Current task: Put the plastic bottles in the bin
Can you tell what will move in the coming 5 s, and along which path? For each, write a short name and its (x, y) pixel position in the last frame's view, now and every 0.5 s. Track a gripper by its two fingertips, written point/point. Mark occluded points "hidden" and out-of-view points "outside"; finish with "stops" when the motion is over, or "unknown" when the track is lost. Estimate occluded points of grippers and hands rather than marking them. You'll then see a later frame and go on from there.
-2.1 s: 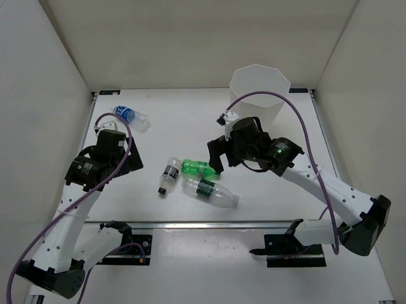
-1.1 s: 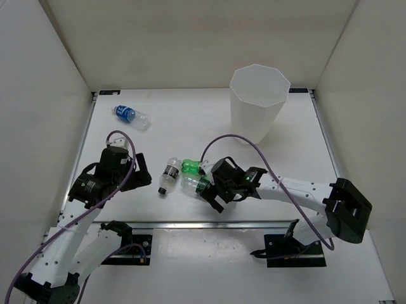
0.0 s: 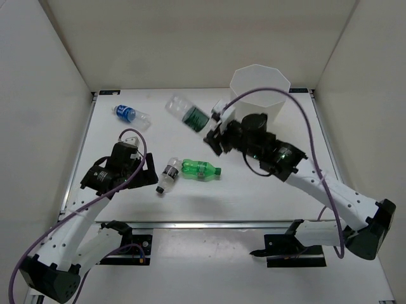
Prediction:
clear bottle with dark green label: (193, 117) (247, 76) (258, 105) (252, 104) (252, 104) (252, 104) (251, 104) (252, 103) (260, 104) (257, 104) hidden
small clear bottle with black label and cap: (169, 175) (169, 175) (169, 175) (168, 175) (173, 150) (207, 87) (258, 62) hidden hidden hidden hidden
green plastic bottle: (200, 168) (200, 168) (200, 168) (201, 168) (202, 168) (202, 168) (202, 168) (202, 168) (202, 168) (198, 168) (220, 97)
robot's left gripper: (135, 183)/(157, 179) (141, 179)/(162, 177) (148, 175)/(169, 175) (157, 175)/(177, 177) (157, 172)/(170, 173) (214, 64)/(230, 65) (250, 77)/(270, 78) (177, 86)/(201, 84) (119, 175)/(140, 165) (117, 185)/(139, 175) (118, 178)/(140, 168)
robot's right gripper: (205, 139)/(214, 128) (251, 84)/(263, 79) (253, 76)/(278, 67) (303, 125)/(327, 135) (298, 145)/(322, 155) (299, 151)/(323, 162) (295, 152)/(318, 161) (254, 157)/(277, 151) (199, 175)/(209, 157) (195, 175)/(201, 164) (199, 121)/(209, 110)

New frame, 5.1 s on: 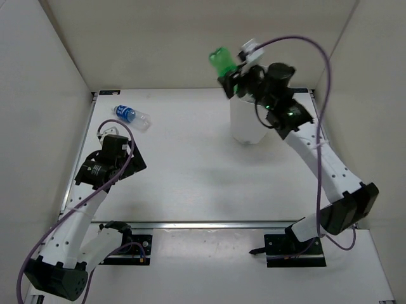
green plastic bottle: (229, 71) (259, 75) hidden hidden hidden hidden hidden hidden hidden hidden hidden
clear bottle with blue label: (131, 117) (131, 117) (131, 117) (131, 117) (138, 116) (149, 114) (187, 113) (195, 146) (197, 149) (202, 149) (241, 92)
robot's left gripper: (119, 173)/(141, 164) (123, 160)/(144, 151) (124, 146)/(144, 137) (124, 112)/(138, 99) (127, 125)/(136, 111) (141, 116)/(150, 107) (181, 117)/(193, 119) (192, 147)/(199, 156) (197, 155)/(203, 163) (193, 151)/(203, 161) (149, 148)/(169, 148)
robot's right gripper: (219, 78)/(233, 68) (247, 80)/(268, 73) (291, 92)/(318, 95) (301, 136)/(325, 145) (304, 137)/(328, 147) (293, 135)/(318, 141) (244, 125)/(267, 122) (207, 129)/(220, 126) (193, 134)/(202, 130) (196, 131)/(202, 129) (248, 57)/(260, 55)

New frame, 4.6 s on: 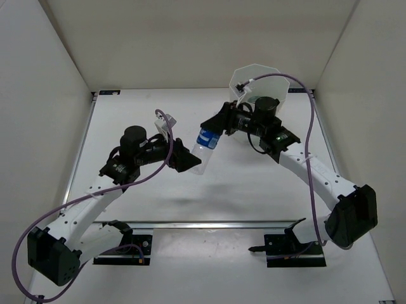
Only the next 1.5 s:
clear bottle with blue label: (207, 143) (249, 81) (259, 92) (259, 99)
robot's left gripper: (189, 150)/(200, 160) (140, 152)/(160, 149) (135, 156)/(156, 150) (131, 157)/(152, 151)
robot's right gripper: (202, 123)/(209, 121) (256, 49)/(269, 46) (254, 69)/(278, 66) (312, 75)/(340, 82)

